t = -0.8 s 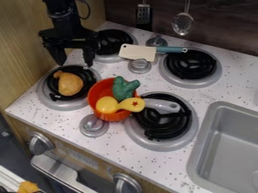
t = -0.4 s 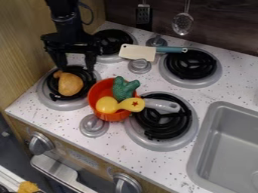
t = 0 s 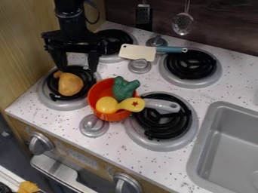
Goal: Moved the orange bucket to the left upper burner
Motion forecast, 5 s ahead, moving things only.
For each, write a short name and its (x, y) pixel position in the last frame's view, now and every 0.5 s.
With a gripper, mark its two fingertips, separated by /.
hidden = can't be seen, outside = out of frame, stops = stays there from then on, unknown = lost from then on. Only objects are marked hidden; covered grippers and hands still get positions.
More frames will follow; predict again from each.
orange pot with grey handle: (121, 101) (121, 101) (121, 101) (121, 101) (121, 101) (121, 101) (122, 100) (122, 100) (122, 100) (124, 99) (140, 86)
green toy broccoli: (124, 88) (124, 88) (124, 88) (124, 88) (120, 86) (117, 84) (118, 83) (118, 83) (119, 83) (120, 82) (132, 70)
yellow plastic spoon: (119, 105) (119, 105) (119, 105) (119, 105) (126, 102) (131, 100) (132, 96) (132, 96) (132, 96) (133, 96) (148, 82)
black robot gripper: (63, 71)/(93, 73) (61, 96)/(96, 94) (63, 104)/(96, 99) (67, 109)/(98, 105) (71, 112)/(100, 107) (73, 116)/(102, 109) (77, 118)/(105, 110) (88, 113)/(102, 109) (91, 112)/(99, 109) (92, 109)/(99, 107) (106, 95)/(114, 93)

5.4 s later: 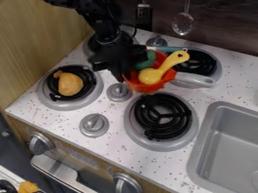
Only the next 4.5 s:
orange pot with grey handle: (156, 73) (142, 61) (120, 51) (112, 51) (113, 55) (113, 59) (115, 62) stops
green toy broccoli: (144, 59) (131, 46) (110, 38) (103, 39) (105, 42) (106, 45) (116, 49) stops
yellow plastic spoon: (162, 68) (149, 57) (126, 48) (118, 49) (120, 53) (121, 57) (123, 61) stops
black robot gripper: (121, 82)/(129, 79) (109, 69)/(116, 66) (90, 59)/(97, 56) (83, 59)/(91, 57) (83, 62)/(92, 59) (83, 65)/(94, 62) (81, 65)/(103, 61) (74, 60)/(100, 56) (75, 60)/(103, 59) (80, 63)/(108, 64)

